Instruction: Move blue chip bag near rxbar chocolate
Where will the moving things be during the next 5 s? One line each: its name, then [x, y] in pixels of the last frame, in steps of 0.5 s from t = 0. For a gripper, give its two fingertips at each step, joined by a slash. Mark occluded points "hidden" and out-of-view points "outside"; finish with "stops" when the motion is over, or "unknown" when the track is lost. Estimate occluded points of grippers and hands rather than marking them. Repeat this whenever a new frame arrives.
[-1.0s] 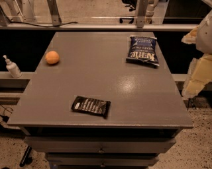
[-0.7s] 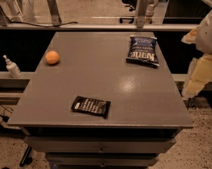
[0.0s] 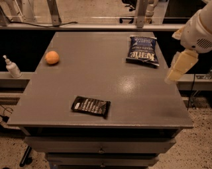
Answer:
blue chip bag: [143, 51] [143, 51] [143, 51] [143, 51] [143, 51] [142, 47] [143, 47] [143, 45] [144, 41] [141, 42] [137, 49]
robot gripper with yellow fingers: [168, 82]/[173, 36] [157, 72]/[168, 34] [149, 67]/[164, 36] [143, 63]/[159, 40] [139, 61]/[154, 44] [141, 57]/[148, 48] [141, 54]/[145, 49] [141, 49]/[145, 45] [143, 44]/[145, 39] [144, 45]/[146, 41] [142, 53]/[145, 47]

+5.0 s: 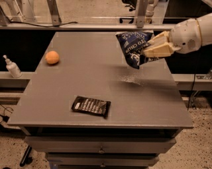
blue chip bag: [137, 49] [130, 58] [129, 64] [126, 74] [121, 85] [115, 91] [112, 94] [110, 97] stops
robot gripper with yellow fingers: [142, 53]/[145, 47] [138, 62]/[141, 53] [136, 68]/[139, 59] [135, 78]/[137, 68] [131, 89]/[132, 79] [126, 97]/[127, 86] [123, 101]/[124, 90] [121, 104]/[122, 93] [124, 111]/[119, 89] [135, 107]/[125, 73] [146, 104]/[131, 58]

